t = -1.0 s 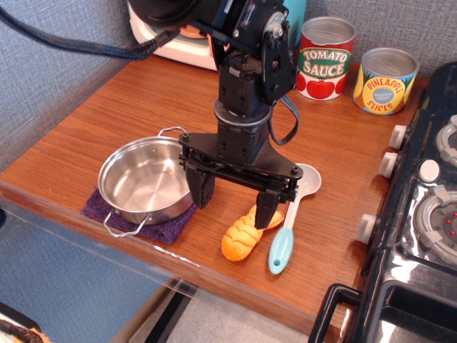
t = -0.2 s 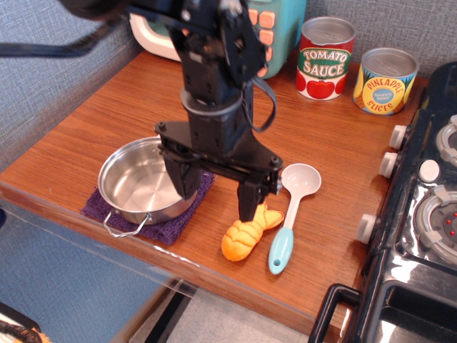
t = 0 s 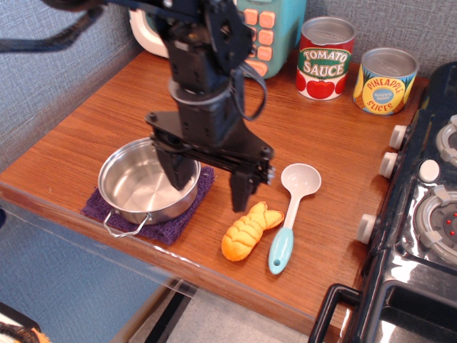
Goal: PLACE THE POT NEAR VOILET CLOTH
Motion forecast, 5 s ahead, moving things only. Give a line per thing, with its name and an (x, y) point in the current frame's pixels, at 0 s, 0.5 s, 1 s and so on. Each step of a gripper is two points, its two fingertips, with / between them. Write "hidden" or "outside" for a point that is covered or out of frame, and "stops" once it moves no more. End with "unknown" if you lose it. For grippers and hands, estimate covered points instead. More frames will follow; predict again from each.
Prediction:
small steel pot: (149, 182) (149, 182) (150, 182) (149, 181) (151, 176) (128, 118) (119, 101) (120, 96) (126, 101) stops
black robot gripper: (180, 189)/(239, 211) (166, 193)/(218, 209) (173, 201)/(211, 213) (184, 198)/(201, 205) (186, 184)/(201, 193) (161, 125)/(175, 131) (150, 108)/(161, 111) (151, 108)/(163, 112) (143, 117)/(177, 126) (131, 103)/(177, 110) (130, 108)/(178, 118)

